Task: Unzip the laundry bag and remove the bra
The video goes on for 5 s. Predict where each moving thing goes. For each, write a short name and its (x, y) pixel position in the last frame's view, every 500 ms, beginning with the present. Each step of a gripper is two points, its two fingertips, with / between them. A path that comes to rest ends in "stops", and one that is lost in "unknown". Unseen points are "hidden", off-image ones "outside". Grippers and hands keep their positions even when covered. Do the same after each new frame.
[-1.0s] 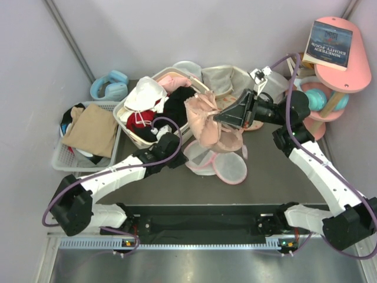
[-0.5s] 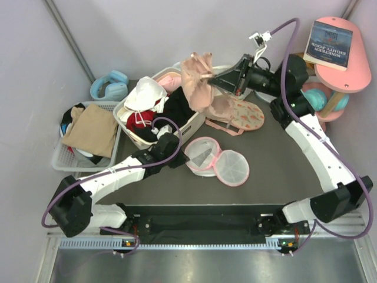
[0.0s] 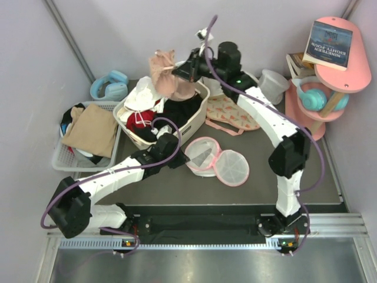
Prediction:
pink bra: (169, 79) (159, 99) stops
pink-trimmed white mesh laundry bag: (216, 162) (216, 162) (213, 163) (213, 164) (213, 164) (213, 164) (218, 159) (226, 152) (221, 151) (211, 154) (209, 155)
robot's left gripper: (188, 160)/(188, 160) (187, 161)/(187, 161) (185, 163)/(185, 163) (183, 164)/(183, 164) (184, 164)/(184, 164) (185, 164)/(185, 164) (188, 161)/(188, 161) (203, 161)/(203, 161) (197, 168)/(213, 166) (177, 161)/(196, 157) (161, 156)/(181, 151)
robot's right gripper: (172, 73)/(172, 73) (158, 104)/(162, 103) (156, 93)/(170, 86) (204, 116)/(222, 111) (238, 171)/(251, 173) (239, 174)/(248, 176) (250, 170)/(250, 170) (265, 141)/(265, 141) (237, 138)/(238, 137) (212, 141)/(215, 140) (189, 150)/(207, 147)

